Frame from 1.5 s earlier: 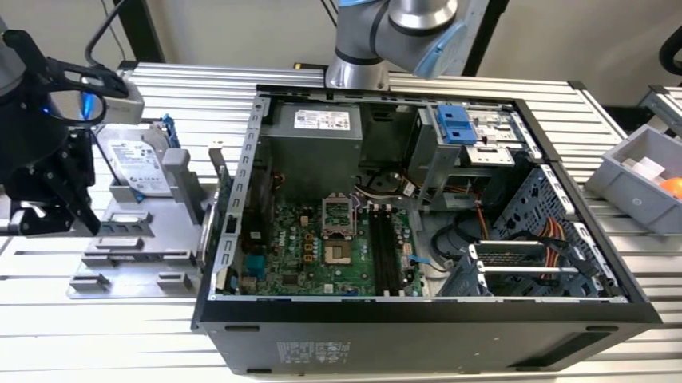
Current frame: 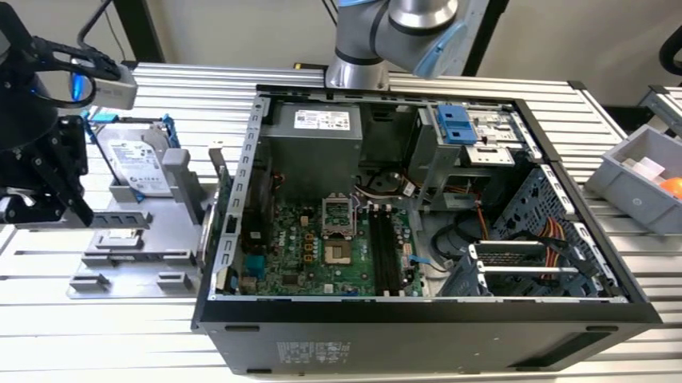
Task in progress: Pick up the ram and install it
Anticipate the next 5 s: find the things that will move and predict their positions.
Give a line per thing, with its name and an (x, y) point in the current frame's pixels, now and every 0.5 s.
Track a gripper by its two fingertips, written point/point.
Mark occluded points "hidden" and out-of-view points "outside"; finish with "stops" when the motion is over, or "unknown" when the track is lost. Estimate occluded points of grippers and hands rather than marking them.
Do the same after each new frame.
dark blue RAM stick: (79, 218) (75, 214) (71, 210) (68, 206) (66, 202) (63, 199) (60, 194) (56, 189) stops
gripper: (81, 219)/(81, 219) (76, 213)/(76, 213) (73, 209)/(73, 209) (69, 204)/(69, 204) (66, 201)/(66, 201) (64, 197)/(64, 197) (59, 192)/(59, 192) (56, 187)/(56, 187) stops

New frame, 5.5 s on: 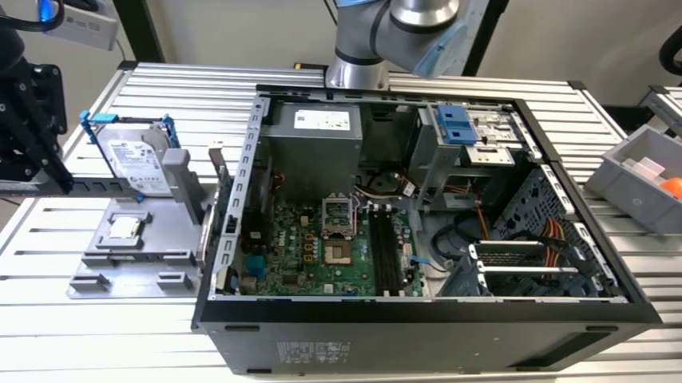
dark blue RAM stick: (62, 187) (67, 187) (72, 187) (77, 187) (83, 187) (89, 187) (97, 187) (106, 187) (115, 187) (125, 187) (134, 187)
gripper: (62, 186)/(62, 186) (68, 186)/(68, 186) (74, 186)/(74, 186) (81, 186)/(81, 186) (89, 186)/(89, 186) (96, 186)/(96, 186) (104, 186)/(104, 186) (112, 187)/(112, 187) (122, 187)/(122, 187) (132, 187)/(132, 187) (141, 187)/(141, 187)

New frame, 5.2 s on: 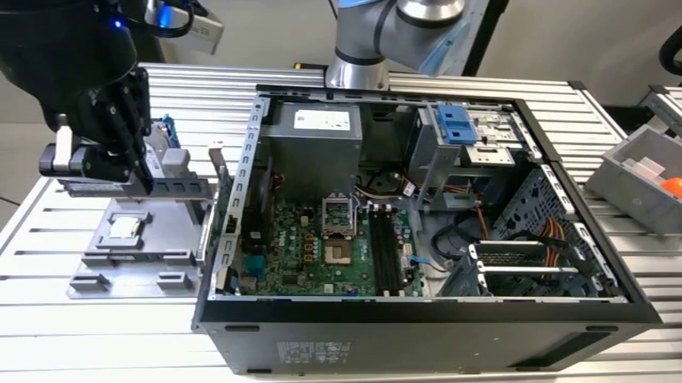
dark blue RAM stick: (137, 187) (147, 187) (156, 187) (164, 188) (172, 188) (180, 188) (191, 188) (199, 188) (209, 188) (218, 188) (226, 188)
gripper: (144, 187)/(144, 187) (153, 187)/(153, 187) (163, 187)/(163, 187) (172, 187)/(172, 187) (182, 187)/(182, 187) (191, 187)/(191, 187) (200, 188)/(200, 188) (209, 188)/(209, 188) (220, 188)/(220, 188) (229, 188)/(229, 188) (237, 188)/(237, 188)

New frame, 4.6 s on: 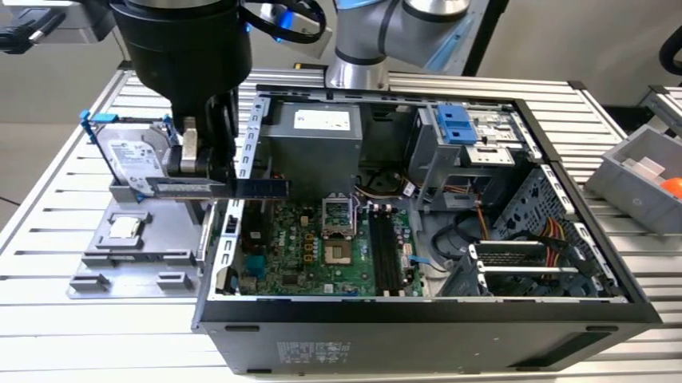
dark blue RAM stick: (218, 188) (228, 188) (238, 188) (247, 188) (257, 188) (266, 188) (275, 188) (283, 188) (291, 188) (298, 188) (307, 188)
gripper: (231, 188)/(231, 188) (239, 188)/(239, 188) (247, 188)/(247, 188) (256, 188)/(256, 188) (264, 188)/(264, 188) (273, 188)/(273, 188) (282, 189)/(282, 189) (290, 189)/(290, 189) (299, 189)/(299, 189) (307, 189)/(307, 189) (315, 189)/(315, 189)

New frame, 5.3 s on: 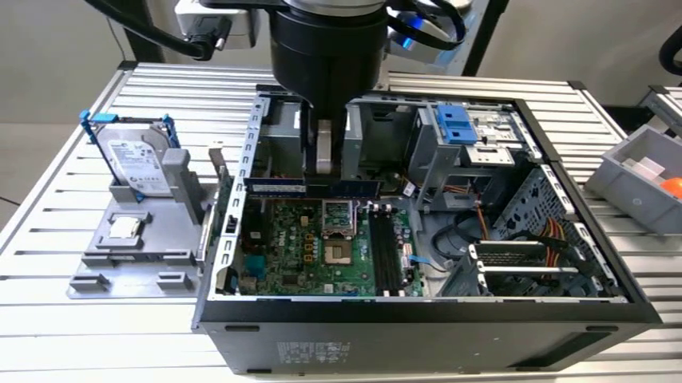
dark blue RAM stick: (312, 188) (320, 188) (327, 188) (336, 188) (344, 187) (350, 186) (355, 184) (360, 182) (365, 180) (369, 178) (372, 173)
gripper: (320, 189)/(320, 189) (328, 189)/(328, 189) (336, 189)/(336, 189) (344, 189)/(344, 189) (351, 189)/(351, 189) (358, 189)/(358, 189) (364, 188)/(364, 188) (369, 185)/(369, 185) (372, 182)/(372, 182) (375, 178)/(375, 178) (377, 174)/(377, 174)

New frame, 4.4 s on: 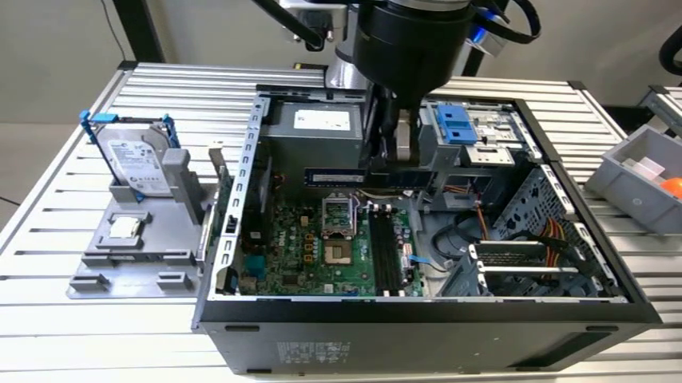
dark blue RAM stick: (369, 179) (371, 174) (374, 169) (380, 168) (385, 167) (391, 166) (395, 166) (398, 165) (400, 164) stops
gripper: (374, 179)/(374, 179) (377, 175)/(377, 175) (378, 170)/(378, 170) (381, 167)/(381, 167) (389, 167)/(389, 167) (396, 167)/(396, 167) (401, 166)/(401, 166) (403, 166)/(403, 166) (403, 165)/(403, 165) (403, 163)/(403, 163) (403, 159)/(403, 159)

